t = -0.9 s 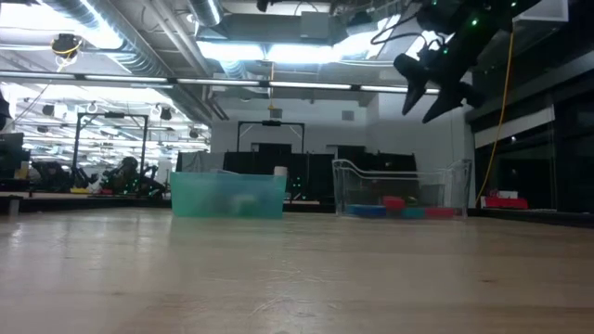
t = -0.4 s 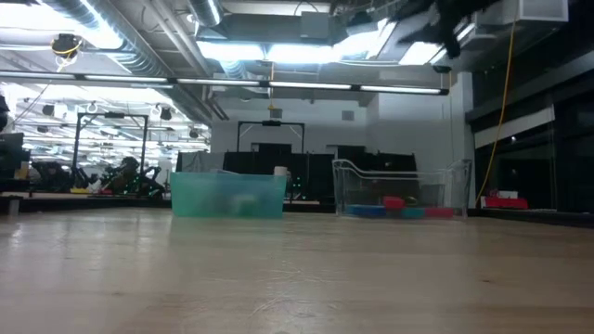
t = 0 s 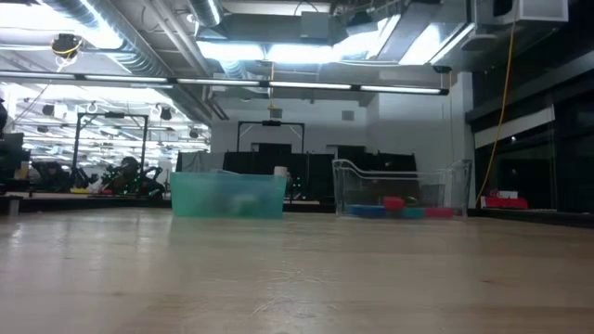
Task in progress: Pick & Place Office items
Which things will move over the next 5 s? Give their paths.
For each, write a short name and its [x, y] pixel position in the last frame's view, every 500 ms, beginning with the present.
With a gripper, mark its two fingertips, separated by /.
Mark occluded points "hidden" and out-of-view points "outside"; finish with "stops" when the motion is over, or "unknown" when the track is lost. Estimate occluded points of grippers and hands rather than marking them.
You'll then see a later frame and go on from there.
robot's left gripper: outside outside outside [183, 51]/[177, 23] [178, 97]/[175, 71] [174, 106]/[166, 79] [163, 60]/[150, 28] [163, 49]/[149, 16] stops
robot's right gripper: outside outside outside [481, 28]/[464, 54] [470, 78]/[456, 97] [469, 80]/[456, 99] [474, 65]/[459, 86] [476, 65]/[460, 86] [472, 68]/[458, 89] stops

